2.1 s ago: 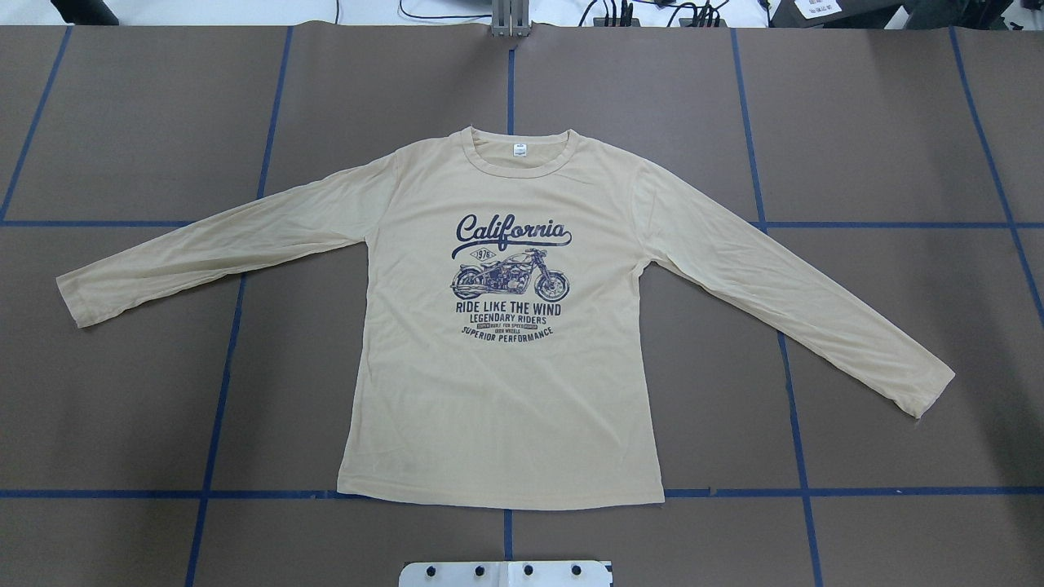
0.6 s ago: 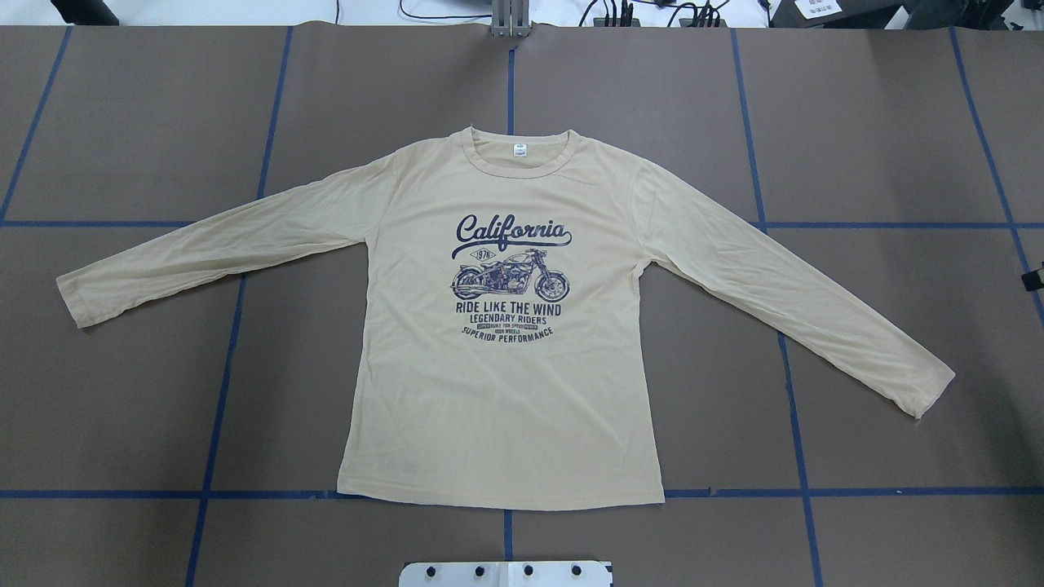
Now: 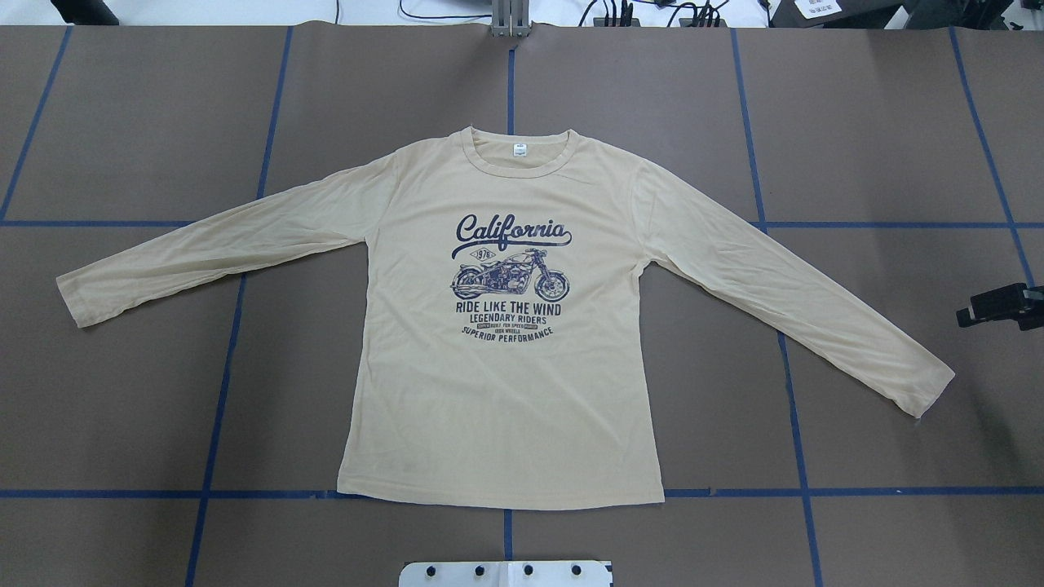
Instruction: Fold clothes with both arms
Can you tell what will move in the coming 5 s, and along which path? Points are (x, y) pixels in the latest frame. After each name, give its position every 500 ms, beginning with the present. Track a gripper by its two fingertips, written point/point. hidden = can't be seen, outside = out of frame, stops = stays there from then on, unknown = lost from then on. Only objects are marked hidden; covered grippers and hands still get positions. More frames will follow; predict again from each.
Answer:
cream long-sleeved shirt: (506, 303) (506, 303) (506, 303) (506, 303) (506, 303) (506, 303) (505, 303) (501, 303) (497, 302) (491, 301) (479, 301)
robot's right gripper: (962, 321)/(1019, 323) (933, 350)/(982, 362) (917, 361)/(959, 375) (935, 374)/(975, 388) (928, 369)/(968, 383) (926, 364)/(961, 376) (931, 365)/(956, 373) (943, 366)/(944, 366) (922, 331)/(922, 331) (791, 223)/(792, 224) (657, 147)/(658, 148)

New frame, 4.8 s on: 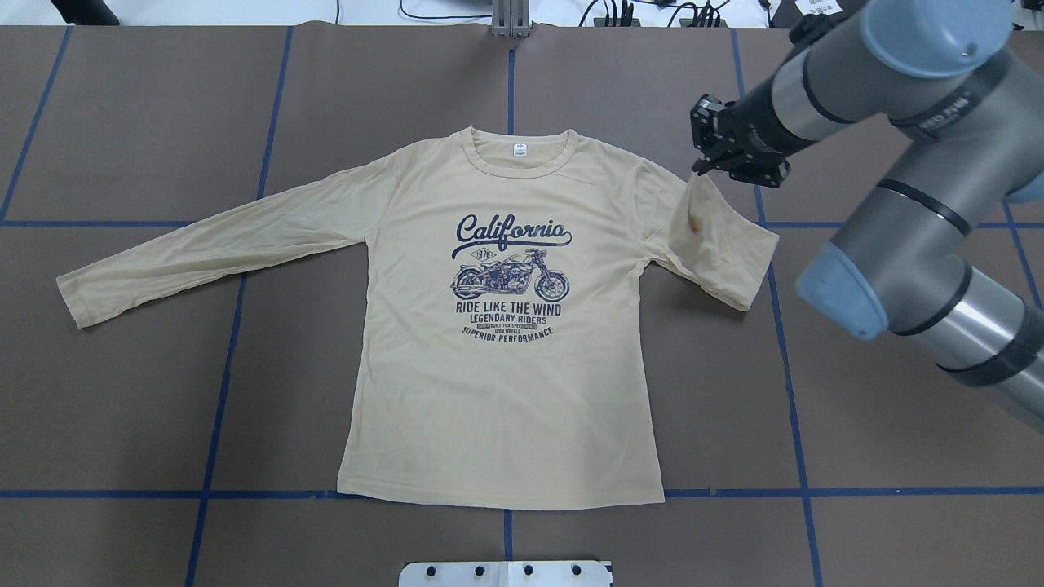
cream long-sleeved shirt: (483, 300) (472, 302) (462, 307) stops
robot's left gripper: outside outside outside outside outside outside outside outside outside outside (1, 235)/(36, 247)
robot's right gripper: (699, 168)/(699, 169) (557, 132)/(558, 132) (394, 165)/(395, 165) (362, 183)/(362, 183) (331, 172)/(332, 172) (331, 159)/(331, 159) (323, 146)/(333, 150) (293, 129)/(351, 161) (425, 172)/(481, 210) (562, 227)/(620, 256) (608, 245)/(666, 272)

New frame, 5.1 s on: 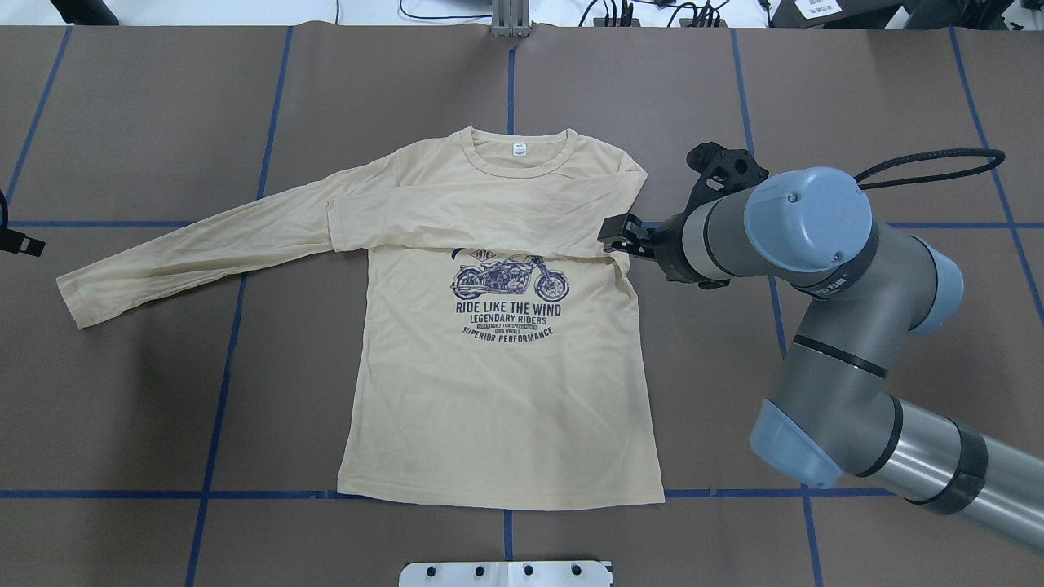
cream long-sleeved shirt: (458, 308) (458, 308) (458, 308) (458, 308) (458, 308) (458, 308) (458, 308) (460, 308) (461, 308) (470, 310) (487, 314)
robot's left gripper: (7, 238)/(41, 249) (30, 246)/(61, 255) (47, 262)/(70, 269) (50, 273)/(71, 279) (52, 277)/(73, 283) (54, 277)/(73, 282) (58, 279)/(74, 283) (71, 279)/(71, 279) (81, 272)/(82, 272) (179, 231)/(179, 231) (404, 213)/(405, 213)
robot's right gripper: (609, 246)/(667, 272) (610, 252)/(667, 277) (608, 255)/(665, 280) (607, 256)/(665, 281) (607, 256)/(665, 281) (608, 255)/(665, 280) (608, 255)/(665, 280) (608, 254)/(666, 279) (612, 252)/(670, 277) (663, 250)/(721, 276) (780, 228)/(843, 240)

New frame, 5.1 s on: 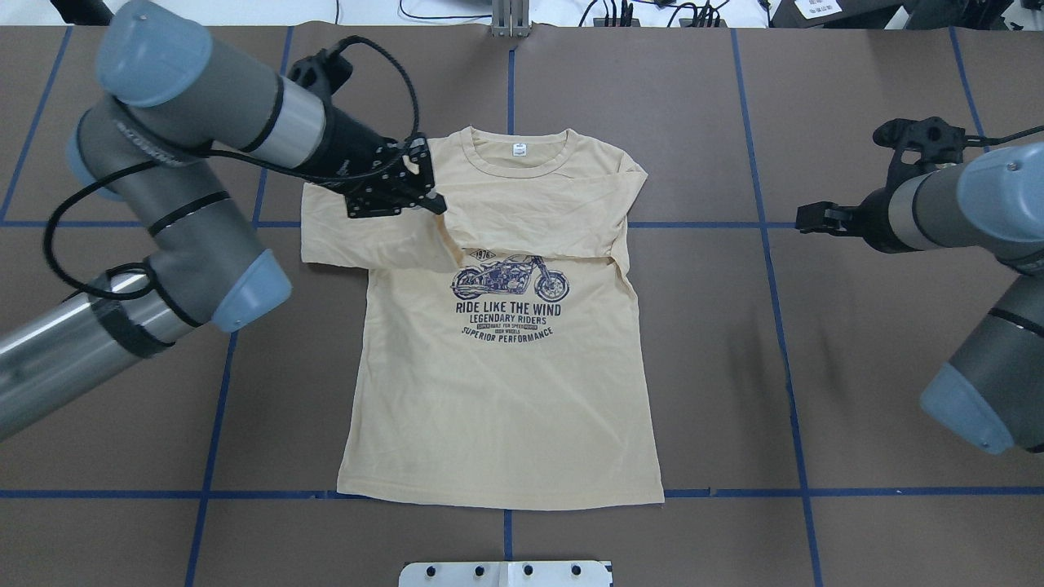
robot's left gripper: (442, 206)/(442, 206) (554, 165)/(554, 165) (596, 137)/(597, 137) (624, 137)/(626, 135) (631, 154)/(650, 136) (626, 176)/(669, 136) (515, 224)/(559, 193) (390, 262)/(434, 238) (317, 290)/(362, 272) (306, 295)/(353, 277) (306, 295)/(354, 277)
robot's right gripper: (806, 226)/(871, 236) (929, 221)/(998, 218) (971, 228)/(1041, 224) (971, 238)/(1040, 236) (968, 248)/(1035, 246) (900, 253)/(960, 263) (771, 306)/(823, 333) (712, 393)/(764, 427) (668, 470)/(716, 510) (622, 486)/(660, 530) (634, 480)/(668, 520)

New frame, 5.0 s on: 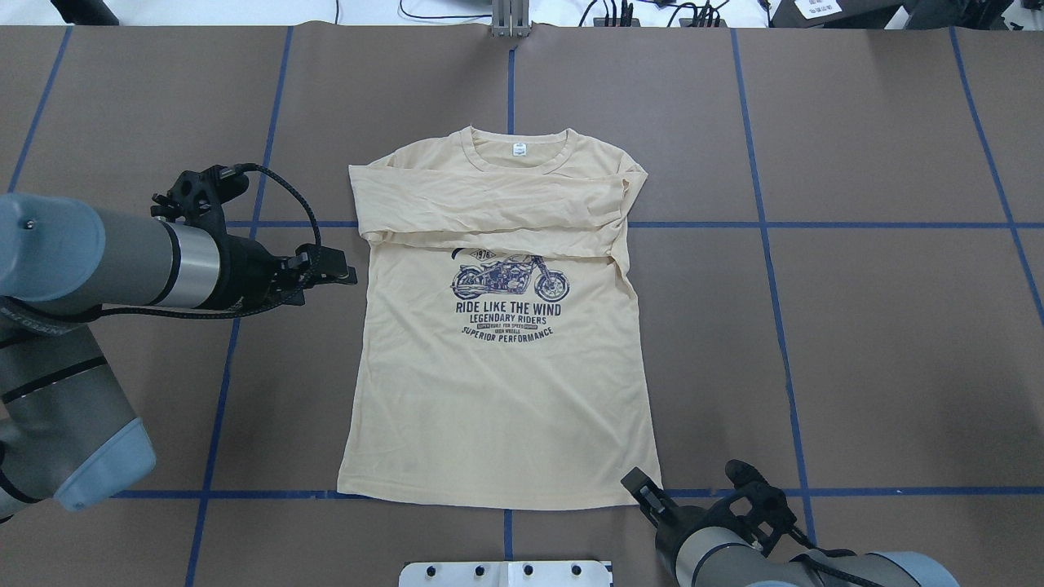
robot's left gripper: (306, 295)/(354, 277) (306, 296)/(354, 277) (306, 296)/(355, 277) (307, 296)/(355, 278) (307, 297)/(355, 279) (307, 297)/(356, 279) (313, 317)/(363, 288) (335, 407)/(380, 380) (317, 472)/(372, 441) (327, 489)/(365, 466) (329, 492)/(363, 472)
robot's right gripper: (632, 481)/(667, 521) (649, 474)/(683, 512) (647, 476)/(681, 514) (648, 477)/(679, 512) (647, 485)/(660, 500) (653, 487)/(655, 489) stops

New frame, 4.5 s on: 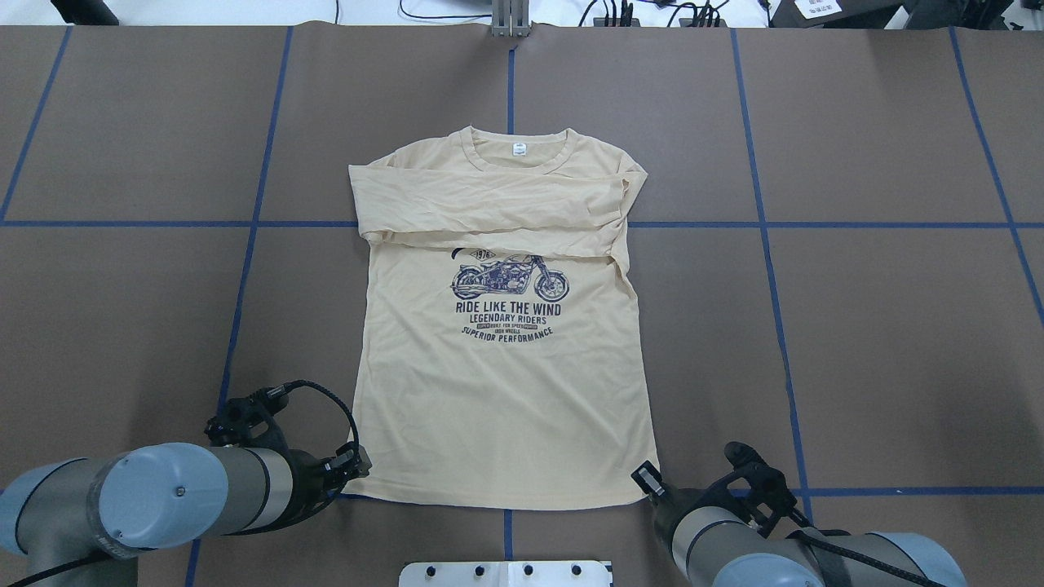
cream long-sleeved shirt: (501, 318) (501, 318) (501, 318) (501, 318) (501, 319) (500, 322) (498, 320) (497, 288) (500, 252) (501, 237) (495, 229)
robot's left gripper: (327, 490)/(365, 467) (329, 492)/(363, 472) (331, 495)/(361, 478) (335, 494)/(357, 481) (345, 489)/(345, 488) (347, 504)/(347, 504) (352, 504)/(352, 504) (350, 378)/(351, 377) (326, 273)/(326, 273) (327, 213)/(327, 213) (339, 173)/(339, 173)
robot's right gripper: (652, 486)/(653, 487) (652, 486)/(653, 487) (653, 486)/(654, 487) (654, 486)/(655, 487) (654, 486)/(655, 487) (653, 484)/(653, 485) (653, 449)/(654, 450) (642, 332)/(643, 333) (666, 208)/(667, 209) (635, 133)/(636, 134) (621, 122)/(622, 123)

